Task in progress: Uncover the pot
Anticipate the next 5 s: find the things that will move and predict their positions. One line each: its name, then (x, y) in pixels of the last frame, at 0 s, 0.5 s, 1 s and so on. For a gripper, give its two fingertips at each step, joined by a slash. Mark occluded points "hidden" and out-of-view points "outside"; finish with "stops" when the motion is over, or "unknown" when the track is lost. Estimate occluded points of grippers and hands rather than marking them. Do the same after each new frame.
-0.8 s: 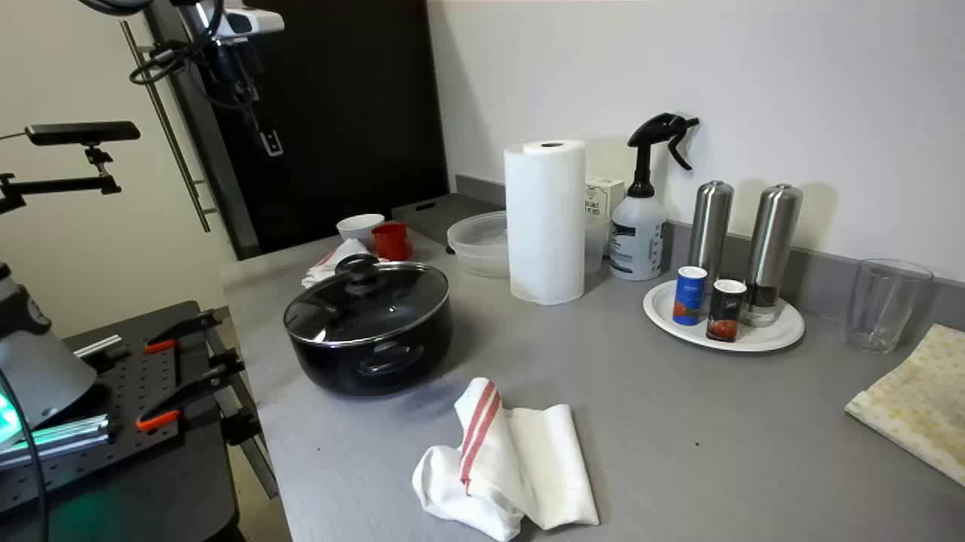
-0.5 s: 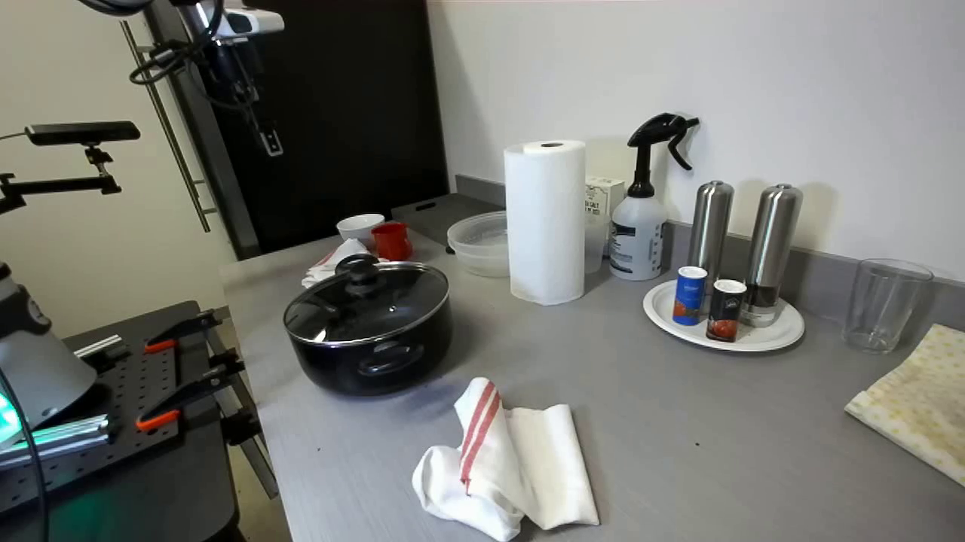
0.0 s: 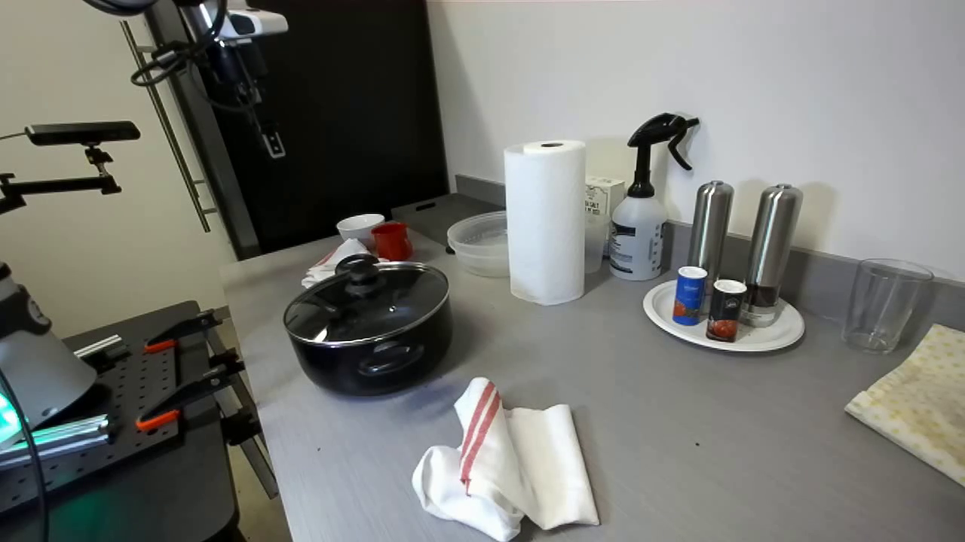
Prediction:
glass pot lid with black knob: (366, 303) (366, 303) (366, 303) (366, 303) (366, 303) (366, 303) (366, 303) (366, 302) (362, 300) (356, 292) (342, 263)
gripper: (281, 156)/(273, 148) (308, 171)/(305, 160) (342, 192)/(345, 176) (361, 227)/(371, 207) (366, 250)/(382, 228) (358, 270)/(379, 247) (343, 287)/(368, 263) (344, 290)/(362, 273) (347, 288)/(360, 276) (340, 274)/(353, 262) (327, 244)/(338, 234)

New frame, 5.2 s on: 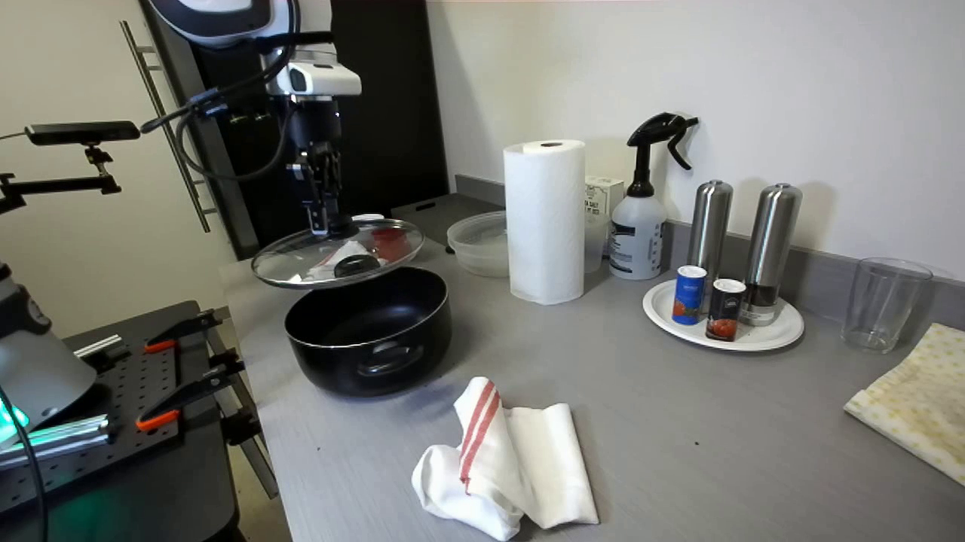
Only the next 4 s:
glass pot lid with black knob: (338, 253) (321, 237) (307, 238) (294, 239) (290, 242) (298, 248) (311, 256) (323, 263) (327, 265)
gripper: (324, 235)/(333, 226) (312, 221)/(316, 216) (298, 215)/(298, 213) (285, 220)/(282, 222) (289, 227)/(282, 230) (295, 233)/(286, 235) (315, 240)/(305, 242) (327, 250)/(316, 249) (328, 251)/(318, 251)

